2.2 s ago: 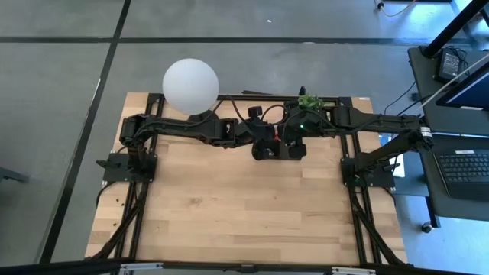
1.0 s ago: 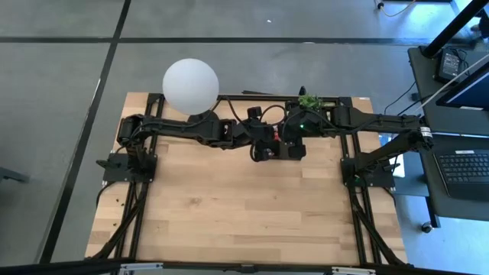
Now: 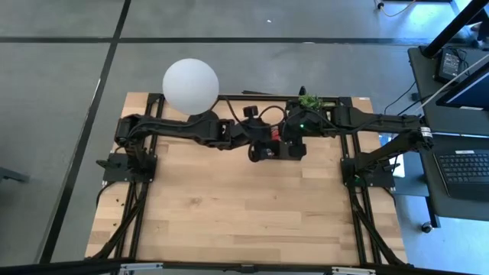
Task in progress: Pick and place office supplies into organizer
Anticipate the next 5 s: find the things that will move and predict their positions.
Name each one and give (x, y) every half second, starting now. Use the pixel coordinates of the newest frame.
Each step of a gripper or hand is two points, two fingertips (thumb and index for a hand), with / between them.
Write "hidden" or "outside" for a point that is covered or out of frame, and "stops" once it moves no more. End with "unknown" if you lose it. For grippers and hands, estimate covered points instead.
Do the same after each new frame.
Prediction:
pink sticky note pad: hidden hidden hidden (313, 129) (310, 134) (306, 140) (302, 144) (298, 147) stops
robot's left gripper: (269, 124)/(271, 130) (263, 126)/(264, 134) (260, 136)/(261, 144) (244, 132)/(246, 139) (223, 139)/(224, 145) (221, 137)/(223, 144) (221, 138)/(223, 145) (221, 139)/(223, 145) (220, 136)/(223, 142) stops
robot's right gripper: (278, 129)/(278, 129) (292, 118)/(292, 118) (314, 118)/(314, 117) (313, 130)/(313, 130) (309, 143)/(309, 142) (303, 142)/(303, 142) (301, 143)/(301, 142) (296, 149)/(296, 148) stops

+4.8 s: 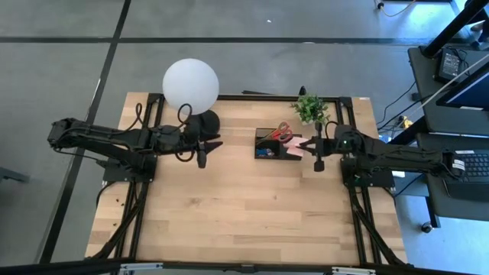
pink sticky note pad: (296, 146) (294, 145) (292, 145) (290, 144) stops
robot's right gripper: (296, 147)/(296, 146) (294, 145)/(294, 144) (291, 145)/(291, 144) (290, 144)/(290, 144) (287, 146)/(287, 145) (286, 147)/(286, 146) (286, 143)/(286, 140) (286, 144)/(286, 140) (287, 146)/(286, 139) stops

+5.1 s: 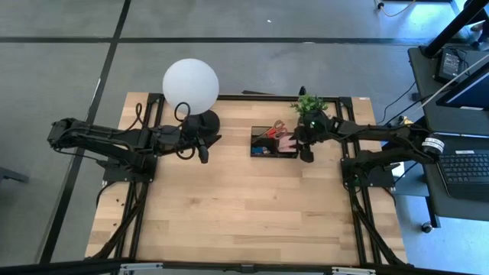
robot's left gripper: (218, 129)/(221, 135) (218, 131)/(221, 136) (213, 126)/(215, 132) (185, 116)/(189, 122) (182, 125)/(184, 131) (181, 130)/(182, 137) (188, 135)/(189, 142) stops
robot's right gripper: (289, 147)/(288, 140) (291, 147)/(291, 141) (296, 136)/(296, 129) (316, 121)/(318, 113) (322, 121)/(324, 114) (326, 122)/(329, 116) (326, 122)/(330, 115) (326, 123)/(329, 116) (312, 127)/(315, 121) (309, 130)/(312, 124) (308, 132)/(311, 126)

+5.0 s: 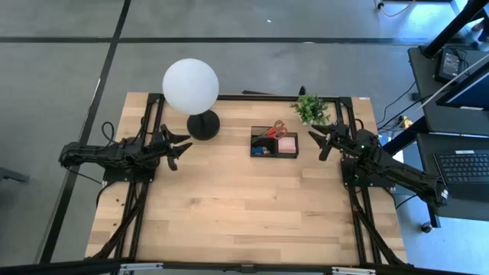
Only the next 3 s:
human hand: outside outside outside outside (447, 227)/(452, 219) (445, 216)/(449, 207) (443, 205)/(446, 195)

